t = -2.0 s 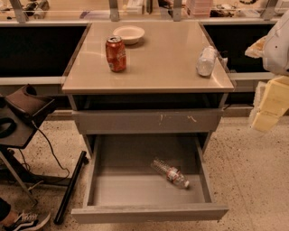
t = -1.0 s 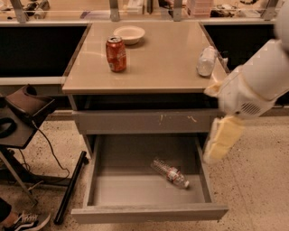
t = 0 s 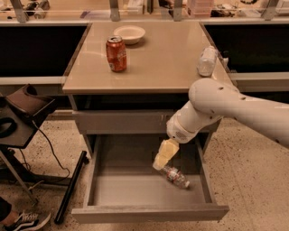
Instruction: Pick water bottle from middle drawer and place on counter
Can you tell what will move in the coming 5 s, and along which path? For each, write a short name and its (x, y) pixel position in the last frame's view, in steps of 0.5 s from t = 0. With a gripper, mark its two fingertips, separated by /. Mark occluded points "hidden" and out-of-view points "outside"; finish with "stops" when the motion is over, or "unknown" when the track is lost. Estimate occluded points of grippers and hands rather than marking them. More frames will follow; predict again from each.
clear water bottle with red label: (170, 173) (170, 173) (170, 173) (170, 173) (170, 173) (170, 173) (170, 173) (170, 173) (170, 173) (161, 181) (164, 181)
robot gripper with yellow fingers: (157, 168)/(168, 123) (156, 169)/(168, 127) (152, 169)/(166, 135) (152, 172)/(166, 144) (151, 173)/(165, 147) (150, 176)/(163, 152) (152, 178)/(166, 158) (154, 179)/(167, 160) (153, 180)/(166, 161) (150, 183)/(162, 167) (152, 180)/(163, 171)

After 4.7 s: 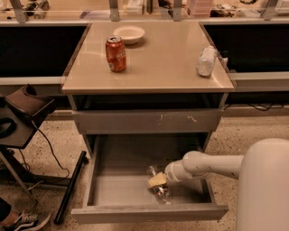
clear water bottle with red label: (158, 184) (165, 181) (166, 181) (168, 175) (174, 157) (177, 155) (178, 154) (178, 154) (180, 153) (180, 155) (179, 153)
robot gripper with yellow fingers: (149, 184)/(161, 169) (153, 180)/(163, 171) (156, 180)/(165, 173) (158, 173)/(168, 166) (163, 155)/(176, 146) (167, 152)/(178, 143) (168, 152)/(179, 143) (167, 151)/(179, 142) (168, 151)/(180, 140) (168, 155)/(178, 142) (167, 153)/(177, 139)

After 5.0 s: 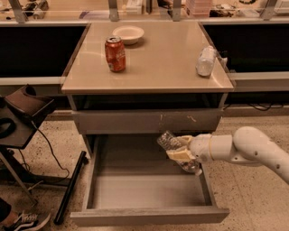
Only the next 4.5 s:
clear water bottle with red label: (179, 153) (178, 132) (176, 114) (178, 99) (187, 74) (190, 71) (167, 43) (162, 55) (160, 59) (160, 60)
robot gripper with yellow fingers: (167, 153)/(177, 139) (162, 134)/(175, 115) (158, 116)/(173, 95) (160, 102)/(176, 80) (171, 77)/(186, 55) (176, 74)/(188, 55) (154, 47)/(165, 28) (149, 59)/(159, 42) (147, 64)/(157, 47) (147, 64)/(157, 47)

